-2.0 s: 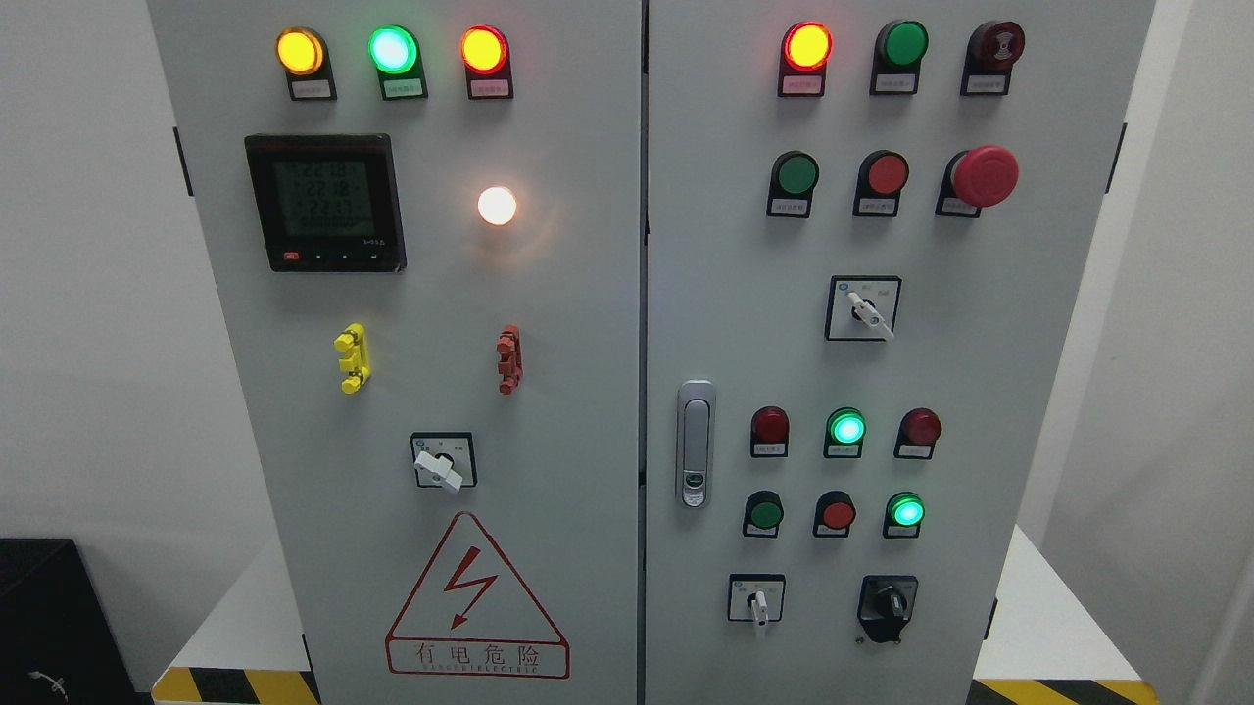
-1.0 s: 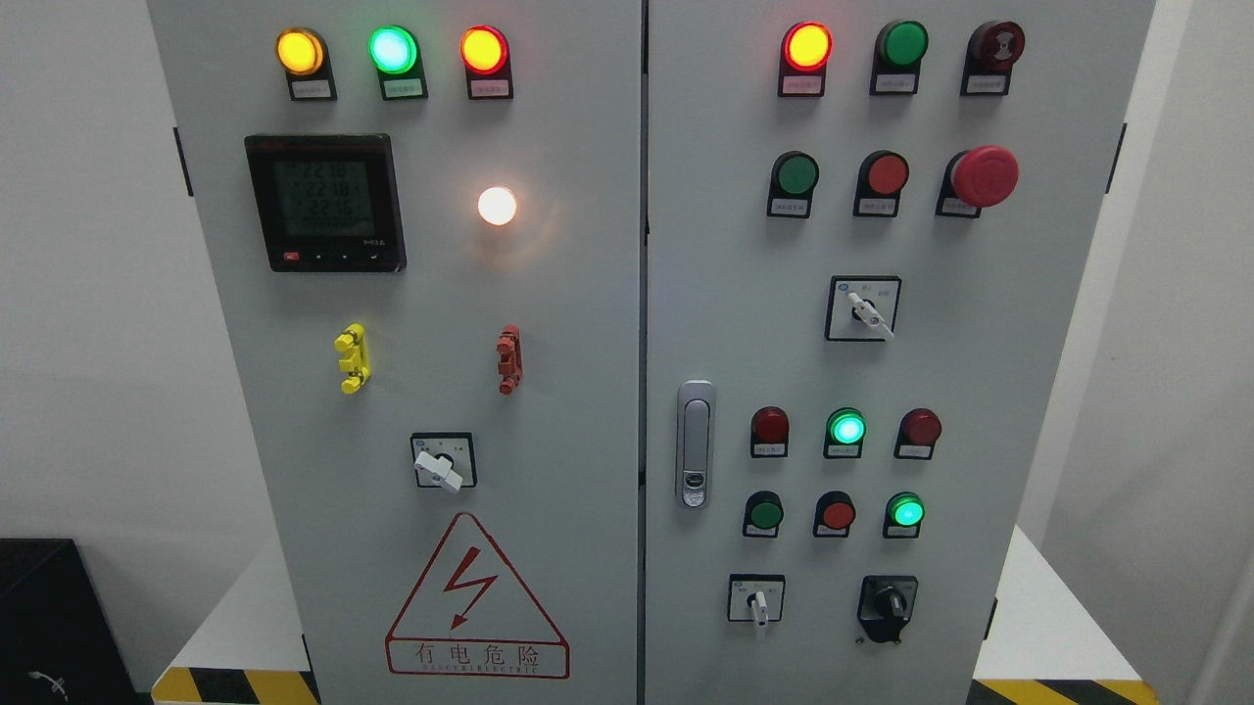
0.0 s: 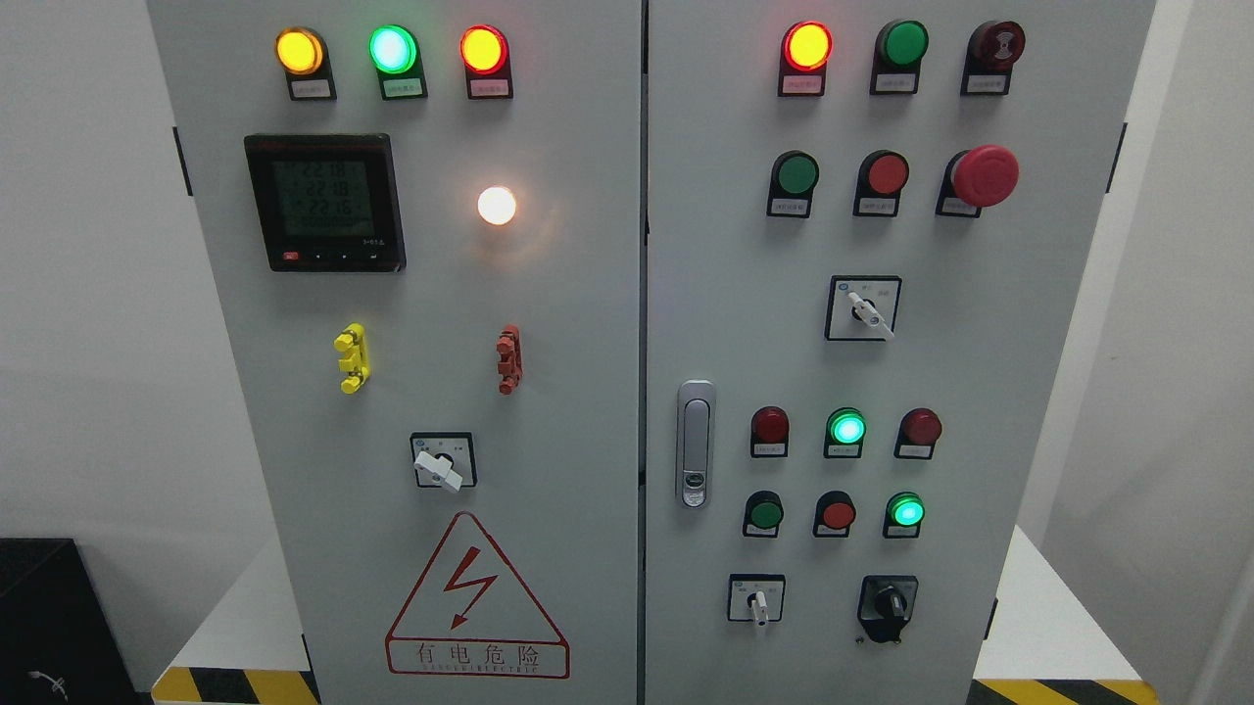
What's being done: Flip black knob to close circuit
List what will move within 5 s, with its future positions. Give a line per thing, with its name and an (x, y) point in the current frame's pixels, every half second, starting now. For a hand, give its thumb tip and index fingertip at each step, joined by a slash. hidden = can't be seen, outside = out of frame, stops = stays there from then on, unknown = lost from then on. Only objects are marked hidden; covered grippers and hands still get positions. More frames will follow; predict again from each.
right robot hand: outside outside outside outside outside outside (847, 655)/(907, 694) (865, 637)/(926, 679) (874, 629)/(938, 672) stops

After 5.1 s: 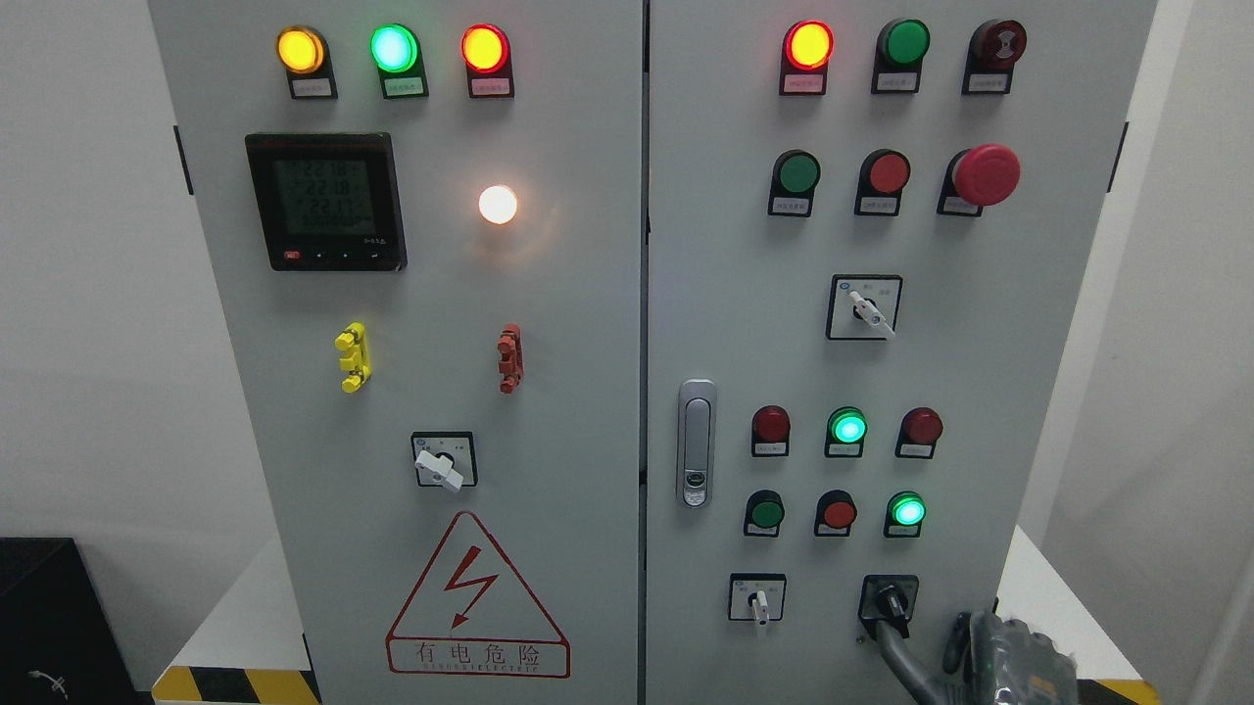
right robot hand: (882, 627)/(948, 670) (887, 628)/(954, 671) (893, 630)/(959, 672) (897, 631)/(965, 673) (899, 631)/(969, 674) (898, 630)/(966, 672) (890, 627)/(955, 667) (877, 623)/(940, 663) (866, 635)/(926, 670) (882, 660)/(926, 667) (911, 689)/(934, 657)

